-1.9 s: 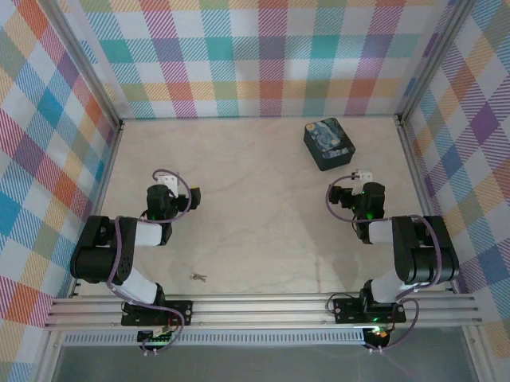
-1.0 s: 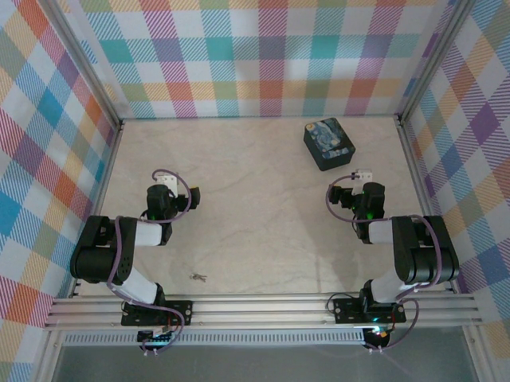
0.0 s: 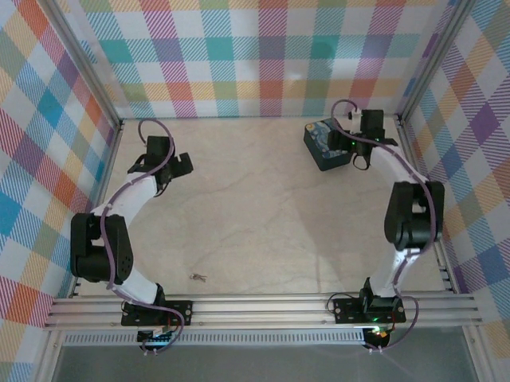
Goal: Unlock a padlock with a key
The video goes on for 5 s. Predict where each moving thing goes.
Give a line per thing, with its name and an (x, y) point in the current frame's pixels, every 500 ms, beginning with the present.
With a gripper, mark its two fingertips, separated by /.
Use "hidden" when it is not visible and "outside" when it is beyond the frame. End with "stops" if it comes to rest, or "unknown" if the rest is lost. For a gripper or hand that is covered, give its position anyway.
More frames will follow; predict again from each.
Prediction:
blue painted tin box: (329, 144) (305, 155) (282, 167) (263, 177) (264, 182) stops
small dark padlock: hidden hidden hidden (283, 192) (280, 199) (277, 205) (273, 207) stops
robot's left gripper: (155, 168)/(183, 161) (164, 173)/(192, 167) (168, 177)/(196, 171) (190, 188)/(217, 181) (231, 191)/(256, 183) (238, 179)/(262, 170) (211, 187)/(238, 180) (174, 258)/(197, 248) (185, 281)/(200, 270) (189, 277)/(200, 270) (191, 277)/(196, 274)
robot's right gripper: (336, 139)/(359, 139) (309, 147)/(329, 145) (258, 168)/(276, 167) (274, 156)/(295, 157) (272, 161)/(289, 161) (277, 180)/(293, 183) (282, 166)/(301, 167) (281, 185)/(299, 186) (277, 190)/(294, 191) stops

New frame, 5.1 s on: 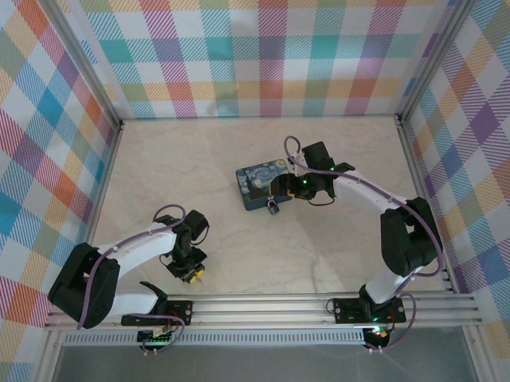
small metal keys on a ring: (198, 278) (209, 252) (241, 217) (246, 209) (247, 210) (247, 210) (247, 210) (248, 211) (251, 212) (255, 215) (260, 215)
robot's left gripper: (193, 276)/(196, 274) (207, 248)/(207, 248) (239, 215)/(240, 215) (244, 207)/(245, 207) (245, 208)/(246, 207) (245, 209)/(245, 208) (245, 209)/(245, 209) (245, 209)/(246, 209) (247, 209)/(248, 208) (233, 202)/(242, 197) (248, 204)/(254, 207)
robot's right gripper: (274, 191)/(291, 191) (270, 194)/(283, 195) (250, 218)/(254, 213) (250, 211)/(253, 208) (259, 205)/(264, 201) (249, 207)/(253, 206) (250, 208)/(254, 206) (251, 214)/(255, 211) (256, 209)/(256, 209) (260, 213)/(260, 213) (269, 214)/(269, 214)

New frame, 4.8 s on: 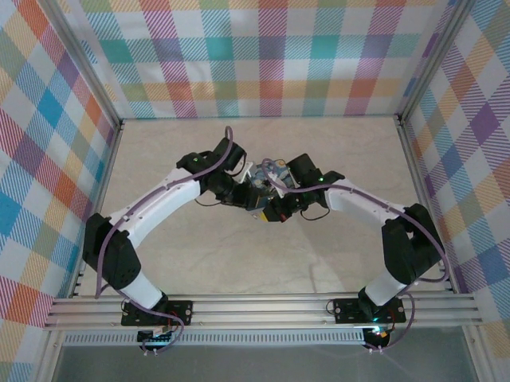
small metal keys on a ring: (257, 216) (263, 213) (264, 211) (265, 210) (267, 203) (269, 195) (267, 192) (266, 189) (266, 187) (266, 206) (267, 230)
robot's left gripper: (245, 200)/(253, 202) (252, 211)/(257, 214) (258, 208)/(263, 212) (261, 212)/(261, 212) (262, 204)/(262, 204) (264, 193)/(264, 193) (263, 190)/(263, 190) (261, 188)/(261, 188) (261, 184)/(261, 184) (260, 182)/(260, 182) (260, 179)/(260, 179)
robot's right gripper: (265, 216)/(265, 216) (271, 216)/(271, 216) (269, 213)/(270, 213) (270, 210)/(270, 210) (279, 195)/(283, 196) (276, 189)/(281, 192) (270, 183)/(274, 185) (271, 181)/(274, 183) (270, 175)/(272, 176) (270, 172)/(270, 173) (265, 175)/(265, 176)

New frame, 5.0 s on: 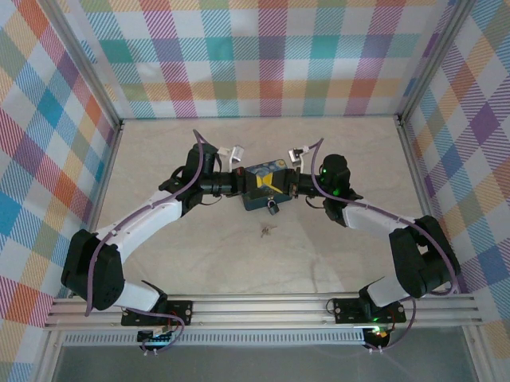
small metal keys on a ring: (267, 230) (267, 230) (267, 230) hidden hidden hidden hidden hidden hidden (265, 224) (272, 215)
robot's left gripper: (260, 179)/(260, 179) (245, 207)/(249, 207) (254, 242)/(264, 243) (260, 245)/(267, 246) (260, 244)/(267, 245) (264, 236)/(270, 237) (265, 241)/(270, 242) (265, 242)/(265, 243) (257, 234)/(257, 234) (264, 221)/(264, 221) (269, 218)/(269, 218)
robot's right gripper: (265, 175)/(265, 176) (276, 197)/(281, 199) (292, 212)/(298, 215) (299, 207)/(304, 210) (298, 206)/(304, 209) (301, 205)/(307, 208) (307, 203)/(312, 206) (306, 204)/(312, 207) (301, 205)/(306, 208) (282, 204)/(283, 203) (277, 202)/(277, 200)

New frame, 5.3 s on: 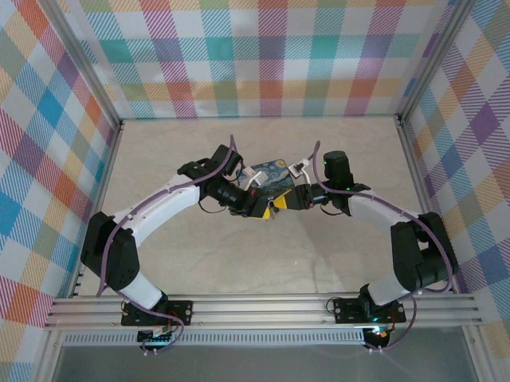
small metal keys on a ring: (272, 213) (271, 211) (270, 208) (266, 204) (264, 199) (263, 196) (263, 195) (264, 194) stops
robot's left gripper: (268, 215)/(268, 215) (269, 211)/(269, 211) (268, 209)/(268, 209) (259, 199)/(262, 199) (258, 195)/(261, 193) (259, 195)/(263, 193) (260, 196)/(262, 195) (261, 196)/(261, 196) (258, 194)/(258, 194) (257, 188)/(257, 188) (258, 189)/(258, 189)
robot's right gripper: (274, 203)/(274, 202) (271, 207)/(271, 205) (270, 207)/(270, 207) (269, 200)/(269, 200) (269, 192)/(269, 192) (268, 189)/(268, 189) (266, 190)/(266, 190) (266, 191)/(269, 193) (278, 180)/(282, 187) (268, 181)/(272, 191) (266, 176)/(269, 184)

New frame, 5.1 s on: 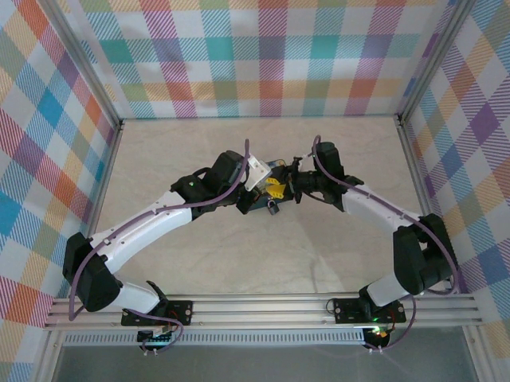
robot's left gripper: (258, 189)/(258, 189) (256, 190)/(256, 190) (256, 191)/(256, 191) (252, 188)/(258, 195) (242, 181)/(258, 189) (245, 191)/(257, 187) (252, 195)/(259, 189) (240, 189)/(246, 183) (234, 193)/(241, 188) (232, 190)/(239, 185) (243, 176)/(248, 171)
robot's right gripper: (265, 178)/(268, 186) (263, 181)/(265, 185) (264, 183)/(264, 184) (265, 184)/(265, 184) (267, 187)/(267, 187) (269, 188)/(269, 188) (267, 185)/(267, 185) (267, 187)/(267, 187) (262, 179)/(262, 179) stops

